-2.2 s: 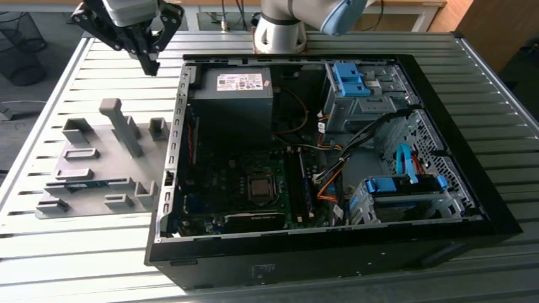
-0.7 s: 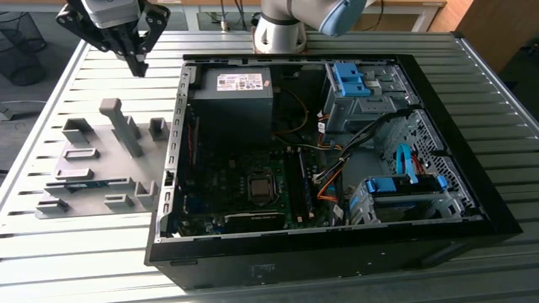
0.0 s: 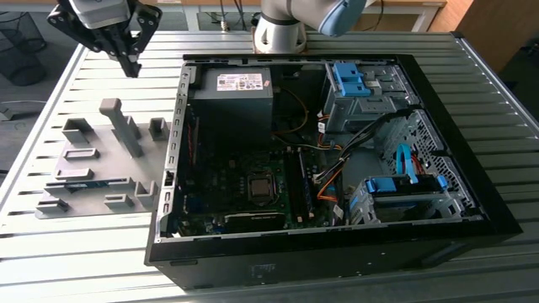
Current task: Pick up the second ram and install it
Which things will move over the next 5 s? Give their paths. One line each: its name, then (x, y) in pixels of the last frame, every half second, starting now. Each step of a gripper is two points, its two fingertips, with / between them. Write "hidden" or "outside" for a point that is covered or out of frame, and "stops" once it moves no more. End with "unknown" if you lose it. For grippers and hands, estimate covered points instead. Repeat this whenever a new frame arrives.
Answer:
gripper: (137, 80)/(136, 80) (131, 80)/(131, 80) (125, 80)/(125, 80) (112, 86)/(112, 86) (102, 93)/(101, 93) (85, 96)/(84, 96) (70, 100)/(70, 100) (62, 106)/(61, 106) (56, 110)/(56, 110) stops

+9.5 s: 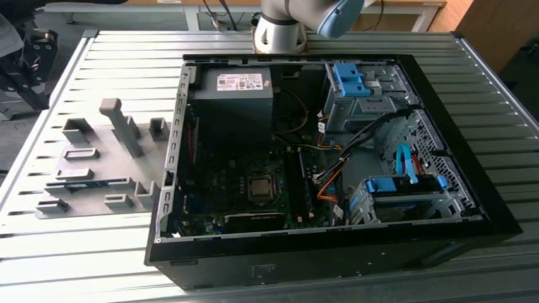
gripper: (48, 113)/(48, 113) (47, 113)/(47, 113) (46, 113)/(46, 113) (45, 114)/(44, 114) (43, 114)/(43, 114) (42, 114)/(42, 115) (41, 115)/(41, 115) (40, 115)/(40, 115) stops

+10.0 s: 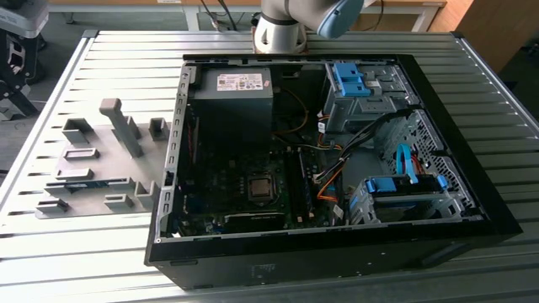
gripper: (33, 119)/(33, 119) (33, 119)/(33, 119) (33, 119)/(32, 120) (32, 120)/(32, 120) (32, 120)/(32, 121) (32, 121)/(31, 121) (32, 122)/(31, 122) (32, 123)/(32, 123) (34, 125)/(34, 125) (38, 127)/(38, 128) (39, 128)/(39, 129)

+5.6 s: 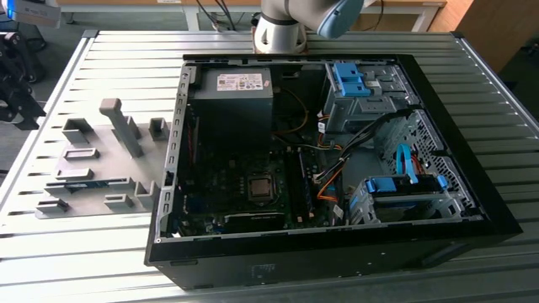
gripper: (41, 125)/(37, 133) (43, 120)/(35, 138) (45, 122)/(37, 140) (49, 126)/(41, 144) (52, 129)/(44, 147) (52, 129)/(44, 147) (54, 132)/(46, 149) (57, 135)/(50, 153) stops

